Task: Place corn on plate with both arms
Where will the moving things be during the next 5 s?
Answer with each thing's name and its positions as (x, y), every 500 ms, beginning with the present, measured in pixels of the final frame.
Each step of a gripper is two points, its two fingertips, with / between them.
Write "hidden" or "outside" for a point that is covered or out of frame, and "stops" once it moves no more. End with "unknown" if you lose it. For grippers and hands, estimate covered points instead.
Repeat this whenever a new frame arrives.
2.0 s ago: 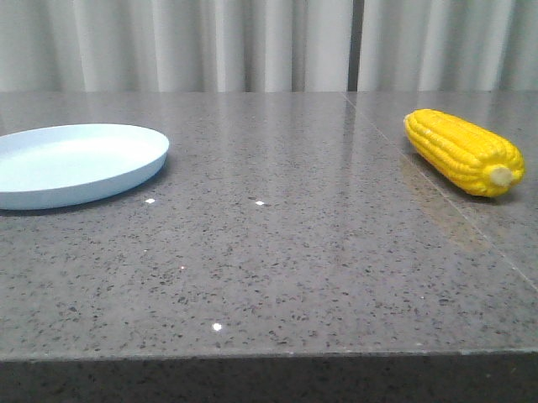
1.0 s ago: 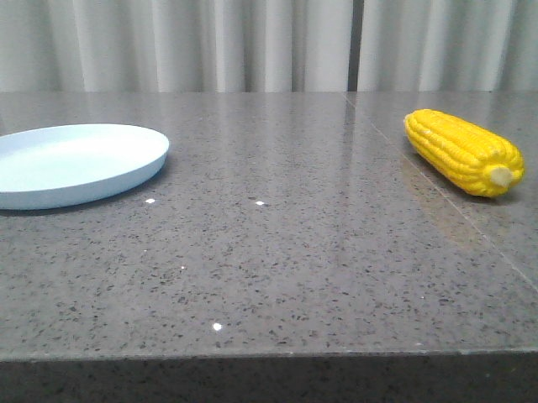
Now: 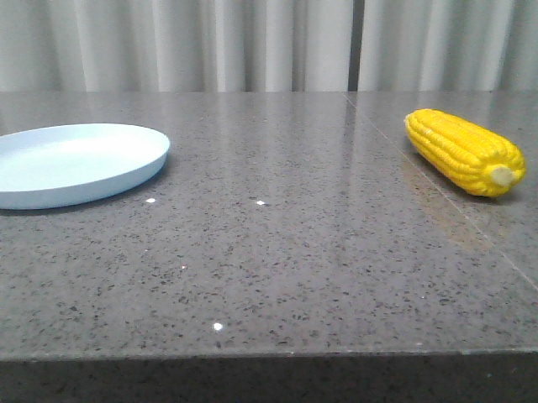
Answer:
light blue plate: (69, 165) (69, 165) (69, 165) (69, 165) (74, 166) (80, 167) (177, 94) (223, 157) (234, 174) stops
robot's left gripper: outside outside outside outside outside/(2, 148) outside (81, 62)/(83, 62) (142, 132)/(146, 131) (41, 31)/(77, 25) outside outside

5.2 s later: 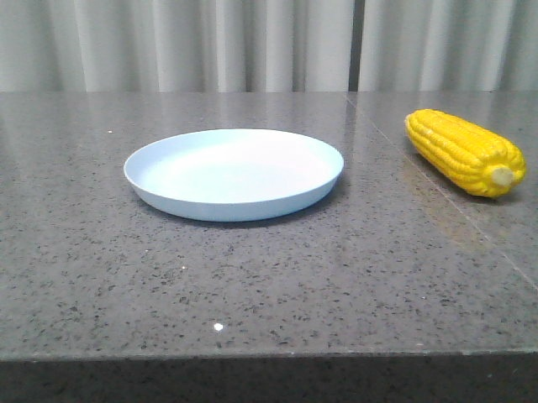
yellow corn cob: (465, 152) (465, 152) (465, 152) (465, 145) (468, 105) (472, 65) (350, 75) (267, 138) (249, 155) (244, 155) (244, 155)
robot's right gripper: outside outside outside (484, 54)/outside (429, 141)/(486, 150) (438, 78)/(481, 88) (327, 57)/(377, 59) (235, 145)/(283, 148) (235, 91)/(300, 103) outside outside

